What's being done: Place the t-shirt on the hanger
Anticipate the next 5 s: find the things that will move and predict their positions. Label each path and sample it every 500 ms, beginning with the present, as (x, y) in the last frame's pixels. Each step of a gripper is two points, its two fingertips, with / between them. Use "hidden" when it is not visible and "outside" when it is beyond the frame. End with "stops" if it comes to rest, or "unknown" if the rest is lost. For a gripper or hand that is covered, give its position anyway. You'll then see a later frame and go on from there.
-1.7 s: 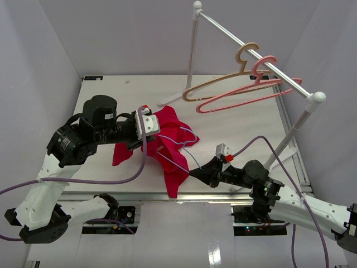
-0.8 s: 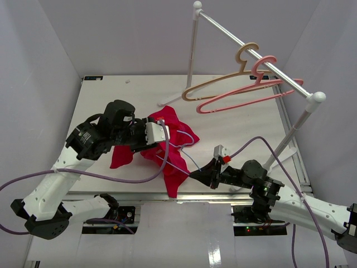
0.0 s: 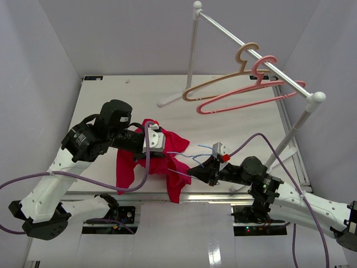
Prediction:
red t-shirt: (152, 157) (150, 160) (154, 158) (154, 157) (155, 157) (158, 157) (158, 156) (157, 158) (157, 161) stops
robot's left gripper: (166, 154)/(166, 156) (173, 157)/(173, 157) (172, 142)/(173, 157) (155, 134)/(159, 146) (154, 133)/(157, 145) (153, 142)/(156, 155) (158, 151)/(159, 157) (165, 163)/(165, 163) (166, 164)/(166, 165) (180, 162)/(180, 163) (179, 162)/(179, 163)

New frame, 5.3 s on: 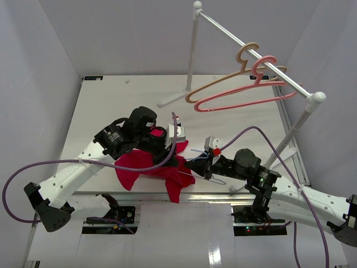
red t-shirt: (157, 163) (157, 164) (152, 165) (150, 162) (150, 161) (150, 161) (157, 164) (166, 165) (177, 163) (175, 165) (174, 167)
blue wire hanger: (189, 166) (187, 162) (173, 148) (165, 140) (165, 139) (163, 140) (170, 151) (180, 147) (188, 150) (185, 155) (184, 160)
robot's left gripper: (179, 161)/(179, 165) (178, 162)/(178, 162) (163, 153)/(163, 153) (154, 148)/(154, 148) (154, 147)/(154, 147) (153, 148)/(153, 148) (158, 159)/(158, 159) (163, 154)/(163, 154) (171, 153)/(171, 153) (173, 156)/(173, 156) (173, 171)/(173, 171)
robot's right gripper: (183, 163)/(184, 163) (185, 161)/(185, 160) (195, 153)/(203, 142) (188, 152)/(195, 147) (176, 161)/(182, 156) (182, 160)/(183, 160) (207, 150)/(207, 150) (224, 152)/(224, 152) (235, 148)/(235, 148) (221, 146)/(222, 146) (187, 160)/(192, 152)

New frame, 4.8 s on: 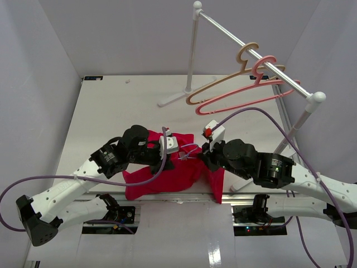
red t-shirt: (174, 166) (174, 167) (180, 164) (187, 165) (193, 164) (197, 162) (197, 160) (198, 158) (198, 158) (199, 159) (193, 157)
blue wire hanger: (184, 157) (183, 163) (189, 160) (197, 154) (204, 148) (208, 145) (209, 141) (208, 139) (208, 138) (207, 139) (201, 136)
robot's left gripper: (175, 167)/(175, 167) (171, 174)/(171, 174) (163, 159)/(164, 162) (147, 138)/(152, 144) (127, 135)/(134, 141) (135, 148)/(141, 155) (137, 144)/(137, 144) (129, 134)/(135, 137) (134, 139)/(144, 149) (141, 140)/(147, 144) (132, 134)/(132, 134)
robot's right gripper: (197, 153)/(198, 153) (174, 165)/(178, 155) (175, 152)/(175, 152) (187, 142)/(187, 142) (192, 135)/(193, 134) (200, 130)/(201, 130) (202, 128)/(203, 128) (201, 123)/(201, 123) stops

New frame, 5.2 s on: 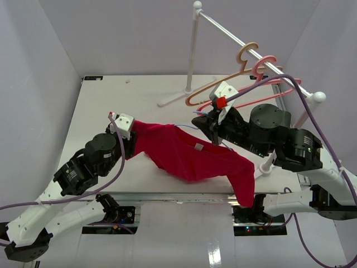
red t-shirt: (191, 156) (190, 162) (190, 164) (191, 163) (191, 165) (185, 168) (181, 171) (175, 171) (175, 173) (178, 174) (189, 171)
blue wire hanger: (199, 135) (192, 140) (193, 142) (197, 142) (191, 145) (184, 153) (180, 159) (168, 169) (170, 168) (174, 156) (196, 145)
robot's left gripper: (128, 133)/(136, 136) (123, 123)/(134, 131) (130, 137)/(137, 143) (125, 133)/(125, 133) (136, 130)/(147, 142) (163, 143)/(168, 156) (166, 161)/(166, 161) (156, 171)/(156, 171) (157, 171)/(157, 171) (163, 145)/(170, 160) (154, 124)/(171, 137)
robot's right gripper: (193, 120)/(193, 120) (181, 128)/(181, 127) (187, 127)/(187, 127) (191, 127)/(191, 126) (182, 132)/(182, 132) (170, 145)/(170, 145) (168, 149)/(168, 148) (186, 177)/(189, 157) (190, 181)/(191, 174) (195, 173)/(195, 172) (211, 167)/(211, 167)

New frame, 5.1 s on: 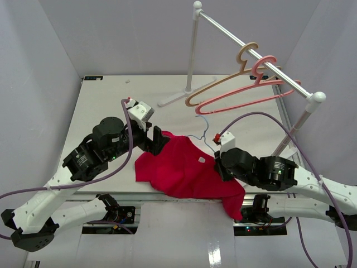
red t-shirt: (191, 171) (217, 164) (230, 151) (231, 144) (231, 149) (230, 151) (226, 147) (229, 157) (229, 161) (229, 163) (229, 155)
blue wire hanger: (200, 144) (238, 138) (250, 122) (255, 117) (256, 121) (254, 123) (246, 119) (245, 129) (235, 136) (235, 136) (237, 129)
pink plastic hanger: (251, 91) (252, 91) (250, 90) (258, 90) (263, 96) (267, 99) (267, 100) (277, 107) (280, 109) (276, 105) (267, 80)
tan plastic hanger: (237, 79) (237, 78) (237, 79) (236, 77) (237, 77) (238, 76) (237, 76) (238, 78) (241, 75) (244, 71) (245, 75)
robot's left gripper: (152, 124)/(169, 137) (146, 123)/(163, 136) (139, 125)/(157, 137) (133, 126)/(151, 138) (130, 126)/(148, 140) (166, 125)/(178, 139) (178, 120)/(188, 134) (201, 97)/(209, 115) (221, 99)/(225, 118) (231, 113)/(231, 115) (225, 100)/(225, 100)
robot's right gripper: (215, 167)/(215, 167) (241, 166)/(242, 166) (245, 150)/(245, 150) (244, 143)/(244, 143) (243, 151)/(244, 151) (240, 148)/(240, 148) (229, 141)/(229, 141) (234, 156)/(234, 156) (229, 163)/(229, 163) (229, 164)/(229, 164) (230, 156)/(230, 156)

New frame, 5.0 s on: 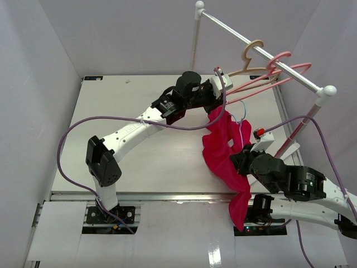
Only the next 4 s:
red t-shirt: (229, 155) (234, 145) (249, 132) (251, 125) (254, 123) (256, 126) (252, 132) stops
blue wire hanger: (237, 129) (255, 121) (274, 108) (273, 96) (277, 87) (285, 91) (285, 98) stops
pink plastic hanger: (267, 80) (249, 68) (248, 67) (247, 70) (246, 71) (245, 72) (243, 73) (238, 80) (240, 76)
tan plastic hanger: (245, 75) (246, 67) (244, 67) (244, 67) (244, 68) (243, 69) (241, 70) (236, 76) (238, 74)
robot's left gripper: (225, 100)/(225, 100) (214, 94)/(215, 94) (213, 96)/(213, 96) (212, 99)/(212, 99) (211, 100)/(211, 101) (212, 102)/(212, 103) (212, 104)/(219, 115) (198, 103)/(209, 119) (184, 126)/(194, 141)
robot's right gripper: (230, 156)/(230, 156) (243, 146)/(244, 146) (257, 130)/(257, 130) (250, 121)/(251, 121) (263, 103)/(263, 103) (262, 113)/(262, 113) (254, 108)/(269, 118) (259, 106)/(280, 116) (237, 105)/(260, 105)

